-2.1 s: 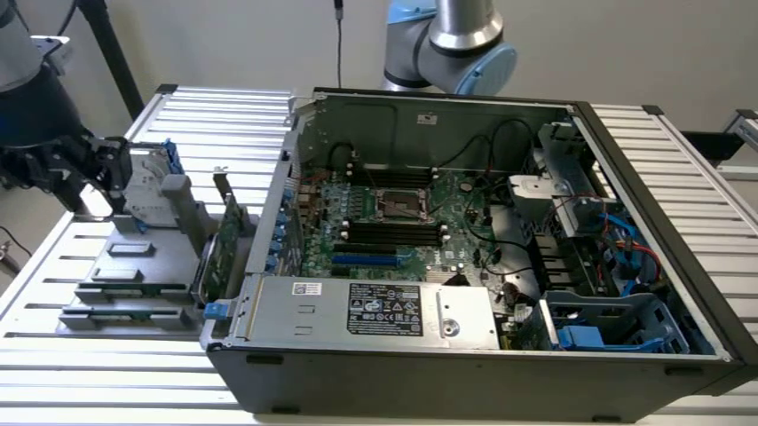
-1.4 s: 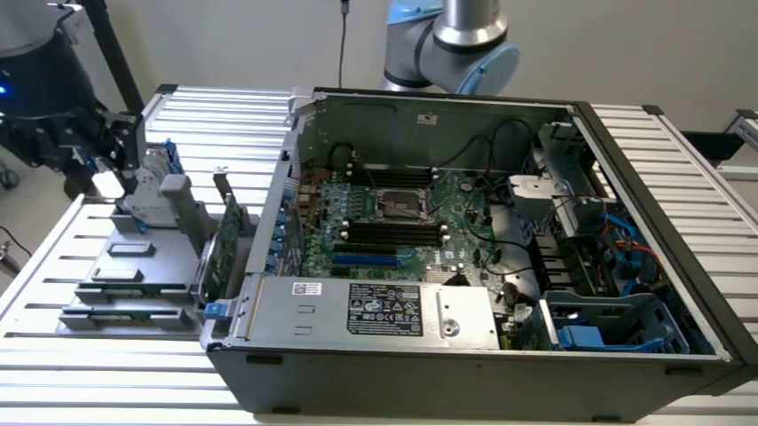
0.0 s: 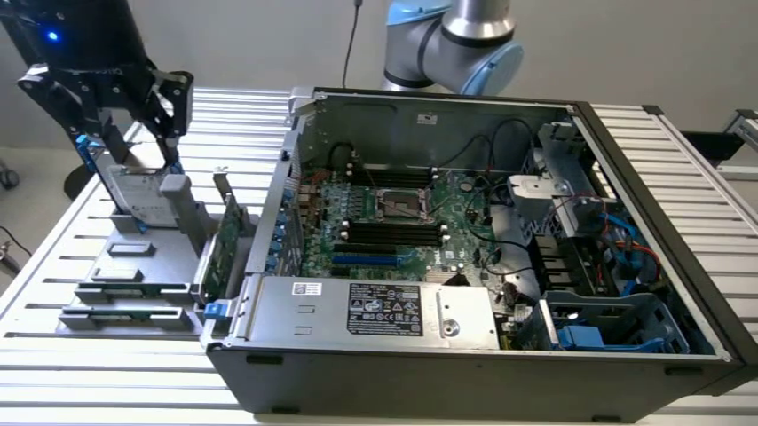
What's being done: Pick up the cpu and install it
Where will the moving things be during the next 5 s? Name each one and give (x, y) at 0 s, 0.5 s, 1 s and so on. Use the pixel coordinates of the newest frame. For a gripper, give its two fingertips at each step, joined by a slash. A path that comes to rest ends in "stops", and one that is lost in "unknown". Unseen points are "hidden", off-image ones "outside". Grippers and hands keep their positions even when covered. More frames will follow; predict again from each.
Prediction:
square silver CPU: (147, 157) (168, 158) (189, 159) (210, 159) (231, 159) (253, 158) (274, 157) (296, 156) (317, 155) (336, 154) (354, 152)
gripper: (171, 160)/(128, 159) (193, 161)/(150, 160) (214, 161)/(171, 160) (235, 162)/(193, 161) (256, 161)/(214, 160) (277, 160)/(235, 159) (298, 159)/(256, 159) (318, 160)/(277, 159) (339, 159)/(299, 158) (358, 156)/(319, 155) (374, 154)/(336, 153)

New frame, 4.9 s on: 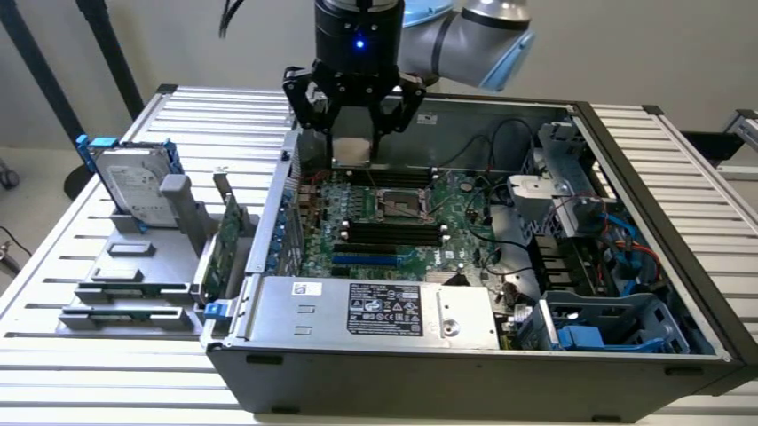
square silver CPU: (351, 153) (365, 150) (377, 148) (385, 149) (392, 151) (396, 154) (399, 156) (403, 159) (403, 161) stops
gripper: (371, 154)/(333, 154) (384, 152)/(348, 151) (395, 151)/(360, 150) (403, 152)/(369, 151) (409, 153)/(376, 152) (413, 154)/(381, 154) (416, 158)/(385, 157) (419, 162)/(388, 161) (420, 166)/(389, 165) stops

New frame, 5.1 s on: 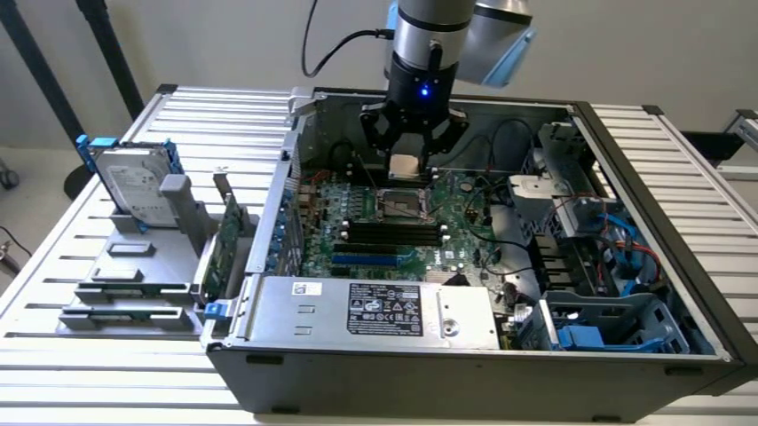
gripper: (419, 169)/(389, 167) (419, 169)/(389, 167) (419, 169)/(389, 167) (419, 169)/(389, 167) (418, 170)/(389, 167) (419, 172)/(389, 167) (420, 174)/(391, 168) (420, 177)/(392, 169) (421, 180)/(393, 170) stops

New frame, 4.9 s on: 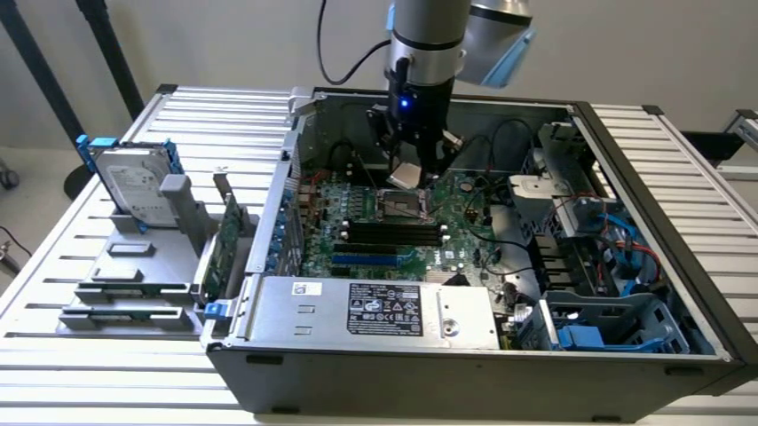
gripper: (421, 184)/(396, 171) (421, 186)/(397, 172) (421, 188)/(399, 173) (421, 190)/(400, 174) (421, 191)/(402, 174) (420, 192)/(403, 174) (419, 193)/(403, 174) (416, 194)/(403, 174) (414, 196)/(403, 175) stops

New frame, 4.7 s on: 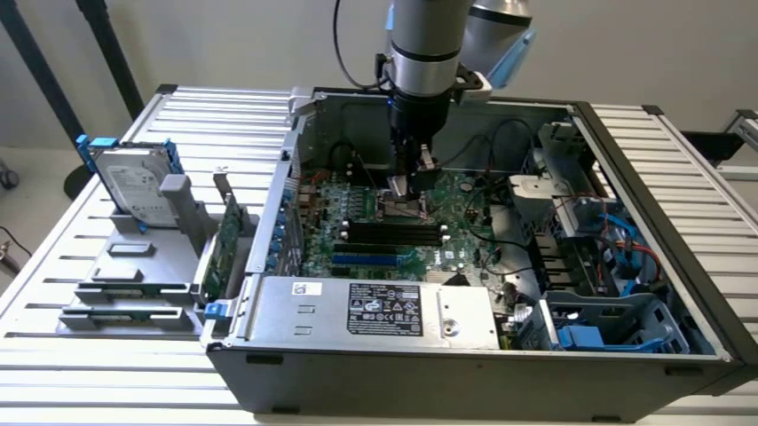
gripper: (412, 197)/(403, 176) (410, 198)/(403, 177) (409, 199)/(404, 178) (406, 200)/(402, 178) (402, 200)/(399, 179) (402, 201)/(400, 179) (402, 201)/(400, 180) (402, 204)/(401, 183) stops

